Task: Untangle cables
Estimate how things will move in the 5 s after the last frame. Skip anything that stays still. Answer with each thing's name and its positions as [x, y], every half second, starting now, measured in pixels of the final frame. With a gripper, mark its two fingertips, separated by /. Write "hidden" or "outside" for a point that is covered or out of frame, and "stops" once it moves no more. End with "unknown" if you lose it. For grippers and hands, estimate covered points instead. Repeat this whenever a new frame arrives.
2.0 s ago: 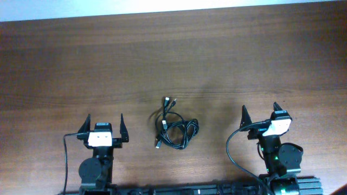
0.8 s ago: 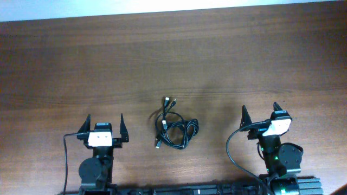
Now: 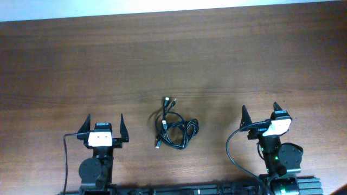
robot's left gripper: [91, 115]/[121, 115] [91, 115]/[121, 115] [90, 114]/[121, 114] [90, 114]/[120, 113] [91, 115]/[121, 115] [88, 115]/[119, 115] [95, 100]/[125, 103] [120, 89]/[145, 99] [152, 104]/[170, 121] [177, 101]/[184, 126] [178, 111]/[174, 136]

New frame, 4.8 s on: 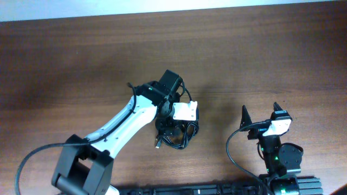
tangled black cables: [176, 128] [179, 127] [188, 110] [203, 102] [203, 99] [207, 100] [210, 98] [219, 94] [223, 86] [228, 78] [230, 74]
robot's left gripper: [177, 108]/[177, 133] [181, 116]/[178, 130] [188, 107]/[188, 108] [203, 96]/[203, 96] [197, 89]/[197, 89] [204, 94]/[204, 94] [209, 92]/[209, 92] [190, 66]/[195, 94] [189, 75]/[188, 101] [226, 101]/[220, 126] [204, 80]/[221, 98]
robot's right gripper: [244, 106]/[272, 103] [244, 106]/[272, 103] [244, 106]/[272, 103] [245, 106]/[273, 103] [243, 113]/[270, 106] [225, 102]/[246, 94] [218, 100]/[221, 95] [222, 93]/[222, 93] [226, 80]/[226, 80] [229, 77]/[229, 77] [230, 75]/[230, 75]

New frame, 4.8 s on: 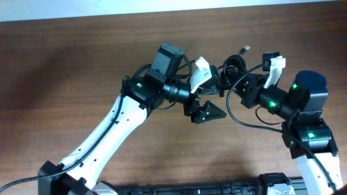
tangled black cables: [230, 73] [229, 77] [227, 80] [221, 82] [220, 83] [219, 80] [226, 74] [232, 68] [230, 69] [225, 77] [225, 77]
robot's left gripper: [219, 92]/[225, 114] [196, 75]/[218, 89] [183, 72]/[209, 77] [159, 69]/[187, 69] [177, 70]/[198, 87] [196, 78]/[196, 78] [193, 81]/[193, 81] [202, 93]/[202, 93] [202, 81]/[212, 102] [188, 63]/[205, 82] [195, 71]/[210, 84]
robot's right gripper: [231, 75]/[231, 75] [230, 76]/[230, 76] [226, 79]/[226, 79] [224, 81]/[225, 81] [224, 82]/[224, 82] [224, 82]/[224, 82] [231, 70]/[231, 70] [245, 51]/[246, 50] [240, 57]/[240, 57] [228, 71]/[229, 71] [225, 75]/[225, 75]

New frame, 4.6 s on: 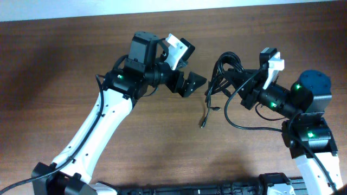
tangled black cables: [224, 79] [225, 77] [226, 74] [224, 74] [221, 76] [217, 78] [216, 80] [218, 86] [216, 90] [217, 99] [215, 105]
robot's left gripper: [187, 64]/[205, 80] [195, 72]/[211, 83] [204, 81]/[221, 87] [192, 73]/[212, 77] [201, 80]/[221, 84] [195, 81]/[204, 82] [192, 85]/[193, 85] [188, 78]/[188, 78] [189, 59]/[189, 59] [218, 87]/[218, 87] [211, 88]/[211, 88]
robot's right gripper: [227, 72]/[227, 72] [225, 74]/[225, 74] [226, 71]/[227, 71] [225, 74]/[225, 74] [224, 75]/[224, 75] [224, 75]/[224, 75] [229, 69]/[229, 69] [238, 87]/[238, 87] [235, 106]/[241, 107] [231, 100]/[238, 97] [230, 99]/[241, 95]

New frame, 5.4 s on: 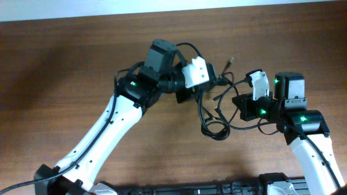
tangled black cables: [217, 106] [206, 96] [215, 105] [236, 106] [242, 85] [220, 77] [208, 89] [210, 114] [214, 112] [220, 90] [214, 84]
robot's left gripper: [209, 82]/[209, 82] [195, 72]/[195, 72] [210, 86]/[210, 86] [228, 80]/[228, 80] [242, 63]/[242, 63] [209, 37]/[209, 37] [189, 59]/[189, 59] [210, 84]/[210, 84] [217, 82]/[217, 82] [207, 53]/[207, 53] [205, 52]/[205, 52]
robot's right gripper: [234, 99]/[234, 99] [229, 100]/[239, 98] [224, 99]/[236, 91] [217, 108]/[229, 94] [221, 107]/[227, 101] [222, 105]/[225, 103] [221, 106]/[226, 102] [217, 97]/[223, 89] [219, 91]/[219, 90] [219, 96]/[219, 96] [219, 92]/[226, 85]

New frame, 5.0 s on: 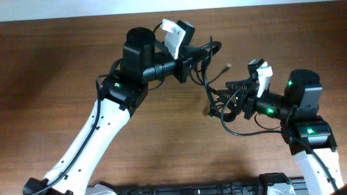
tangled black cables: [214, 84] [223, 96] [226, 97] [216, 83] [217, 82] [224, 89] [222, 88] [221, 95] [223, 95] [230, 97] [229, 97]
robot's left gripper: [205, 52]/[205, 52] [223, 68]/[223, 68] [226, 67]/[226, 67] [214, 53]/[214, 53] [219, 62]/[219, 62] [221, 66]/[221, 66] [211, 65]/[211, 65] [211, 77]/[211, 77] [209, 72]/[209, 72] [220, 73]/[220, 73] [216, 69]/[216, 69]
robot's right gripper: [219, 92]/[226, 85] [221, 85]/[229, 79] [226, 79]/[226, 79] [219, 90]/[219, 90] [218, 92]/[226, 84] [221, 82]/[221, 82] [224, 80]/[224, 79] [233, 84]/[233, 84] [226, 80]/[240, 78] [220, 82]/[227, 78] [222, 80]/[222, 80]

